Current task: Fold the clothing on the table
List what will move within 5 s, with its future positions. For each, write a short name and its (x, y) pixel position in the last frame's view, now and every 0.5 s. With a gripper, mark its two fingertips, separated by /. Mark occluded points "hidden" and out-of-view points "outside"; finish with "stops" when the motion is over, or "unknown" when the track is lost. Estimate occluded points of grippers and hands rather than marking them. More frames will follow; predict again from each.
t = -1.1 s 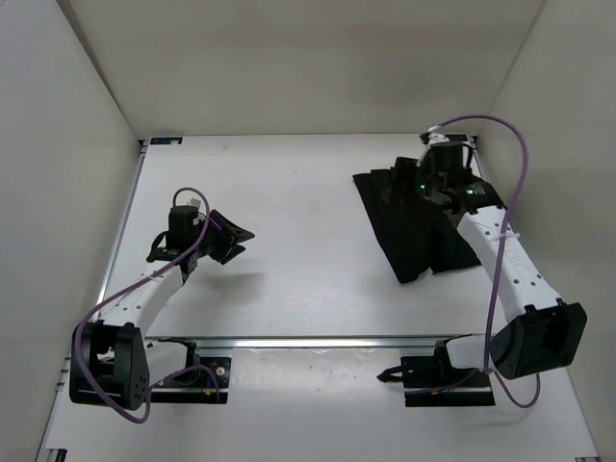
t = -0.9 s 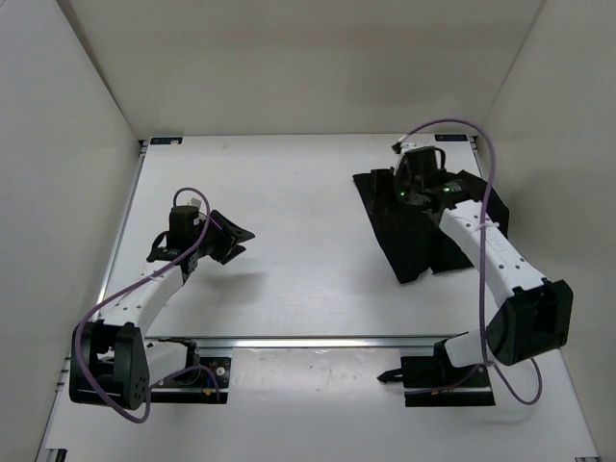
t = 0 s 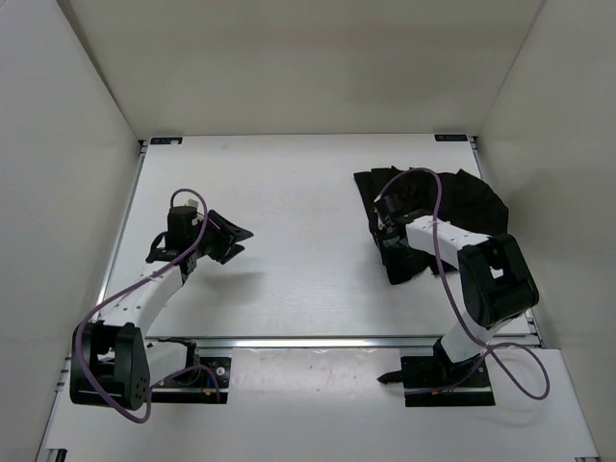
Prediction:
black pleated skirt: (429, 219) (364, 208) (296, 196) (313, 238) (314, 240) (310, 234) (305, 228) (310, 195) (311, 225) (311, 232) (311, 241)
left gripper: (253, 234)/(244, 248) (242, 227)/(233, 242) (230, 222)/(223, 237) (286, 245)/(274, 258) (309, 257)/(300, 268) (287, 220)/(283, 226) (253, 172)/(251, 175) (259, 154)/(258, 159) (256, 251)/(257, 266) (264, 285)/(255, 296) (261, 291)/(256, 298)
right gripper: (381, 250)/(378, 240) (379, 233)/(378, 232) (377, 214)/(378, 218) (369, 283)/(371, 286) (368, 288)/(370, 291) (375, 247)/(377, 251) (387, 180)/(389, 184) (376, 148)/(383, 154) (367, 253)/(387, 263) (376, 278)/(391, 293) (378, 286)/(388, 295)

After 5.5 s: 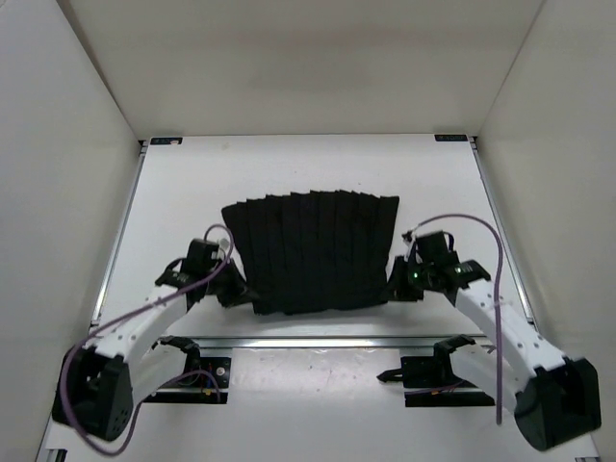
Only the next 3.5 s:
black pleated skirt: (312, 250) (315, 252) (316, 232) (323, 230) (332, 235) (325, 239) (312, 241) (311, 241)
left gripper: (259, 296)/(256, 299) (257, 282)/(251, 290) (254, 240)/(243, 256) (258, 239)/(251, 250) (281, 253)/(275, 260) (288, 259)/(283, 266) (278, 254)/(272, 263) (256, 240)/(249, 250)
right gripper: (380, 294)/(385, 297) (382, 284)/(391, 293) (385, 243)/(401, 260) (389, 249)/(400, 257) (382, 230)/(388, 233) (336, 232)/(341, 235) (287, 250)/(293, 254) (284, 256)/(292, 258)

